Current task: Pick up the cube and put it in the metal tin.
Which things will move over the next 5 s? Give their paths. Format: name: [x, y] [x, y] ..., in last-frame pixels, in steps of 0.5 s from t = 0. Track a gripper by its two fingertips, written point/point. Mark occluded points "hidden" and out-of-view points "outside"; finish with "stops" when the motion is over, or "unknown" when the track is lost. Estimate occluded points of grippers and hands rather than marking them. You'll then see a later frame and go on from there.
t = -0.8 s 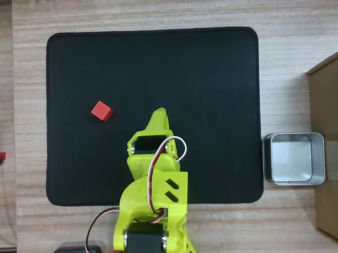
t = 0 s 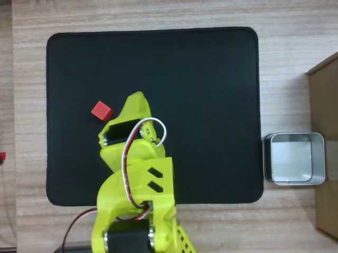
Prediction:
red cube: [102, 111] [102, 111] [102, 111] hidden hidden hidden [220, 110] [286, 151] [310, 162] [307, 167] [305, 172]
gripper: [142, 97]/[142, 97] [105, 117]/[104, 115] [109, 127]/[86, 107] [113, 122]/[92, 104] [114, 113]/[108, 108] [142, 87]/[137, 80] [225, 100]/[223, 92] [305, 168]/[308, 161] [322, 163]/[325, 156] [319, 157]/[323, 148] [308, 117]/[308, 117]

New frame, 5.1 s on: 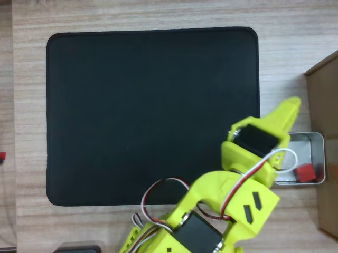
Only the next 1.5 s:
gripper: [301, 104]/[301, 104] [192, 76]/[192, 76] [150, 114]/[150, 114] [160, 121]/[160, 121]

